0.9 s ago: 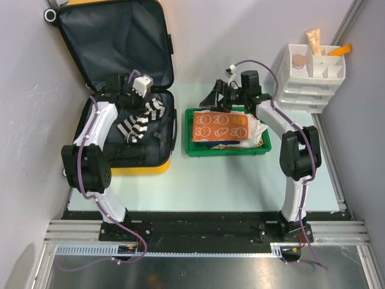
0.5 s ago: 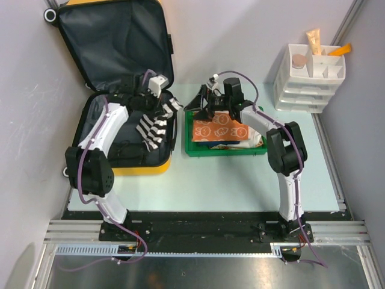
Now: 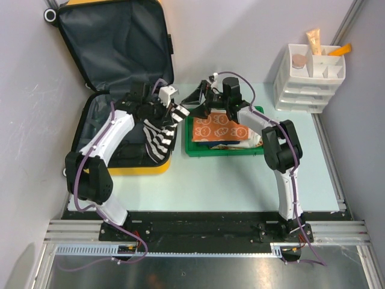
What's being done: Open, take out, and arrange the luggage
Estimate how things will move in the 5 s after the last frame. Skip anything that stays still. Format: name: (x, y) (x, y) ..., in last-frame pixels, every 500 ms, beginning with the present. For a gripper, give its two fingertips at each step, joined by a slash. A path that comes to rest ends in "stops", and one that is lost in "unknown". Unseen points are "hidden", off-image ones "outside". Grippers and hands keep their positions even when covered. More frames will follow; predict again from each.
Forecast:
black-and-white striped cloth: (162, 132) (165, 134) (178, 133) (213, 126) (229, 130) stops
folded black garment: (122, 154) (122, 154) (122, 154) (122, 154) (122, 154) (122, 154) (122, 154) (122, 154) (122, 133) (139, 117) (167, 112)
robot's left gripper: (174, 123)/(174, 123) (180, 126)/(180, 126) (179, 126)/(185, 133) (153, 112)/(167, 121) (143, 120)/(158, 127) (137, 126)/(151, 132) (126, 142)/(133, 156) (130, 140)/(133, 151) (130, 140)/(130, 140) (141, 95)/(141, 95) (175, 102)/(175, 102)
robot's right gripper: (182, 103)/(187, 114) (178, 111)/(184, 122) (179, 114)/(179, 114) (231, 110)/(231, 110) (243, 115)/(253, 120) (252, 106)/(264, 108) (240, 111)/(250, 105) (236, 115)/(245, 109) (235, 112)/(244, 106) (209, 113)/(217, 102) (186, 115)/(194, 100)

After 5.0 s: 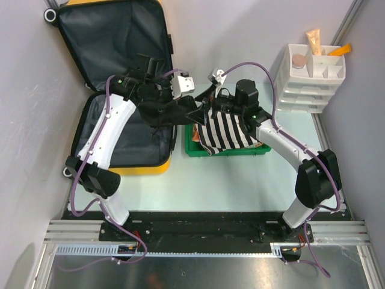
black-and-white striped cloth: (229, 130) (229, 130) (229, 130) (229, 130) (229, 130) (229, 130) (229, 130) (229, 121) (233, 103) (236, 93) (236, 93)
folded black garment: (168, 112) (179, 114) (222, 117) (228, 125) (228, 125) (228, 125) (228, 125) (229, 116) (233, 97) (236, 87) (236, 87)
green plastic bin: (228, 132) (228, 132) (228, 132) (228, 132) (228, 132) (228, 132) (227, 131) (227, 122) (231, 104) (235, 95) (235, 95)
orange patterned towel: (220, 126) (220, 126) (220, 126) (220, 126) (220, 126) (220, 126) (220, 127) (220, 119) (224, 100) (228, 90) (228, 90)
robot's left gripper: (177, 103)/(177, 103) (183, 98)/(186, 109) (165, 77)/(177, 93) (168, 84)/(180, 98) (169, 87)/(182, 99) (169, 89)/(181, 100) (164, 90)/(177, 100) (158, 88)/(171, 98) (153, 88)/(166, 97) (148, 89)/(162, 97) (126, 80)/(142, 85)
robot's right gripper: (186, 115)/(194, 100) (196, 108)/(196, 108) (241, 112)/(241, 112) (246, 121)/(251, 125) (249, 105)/(258, 100) (219, 152)/(220, 143) (221, 155)/(222, 149) (224, 150)/(223, 148) (228, 116)/(228, 114) (230, 113)/(230, 103) (231, 101)/(238, 82)

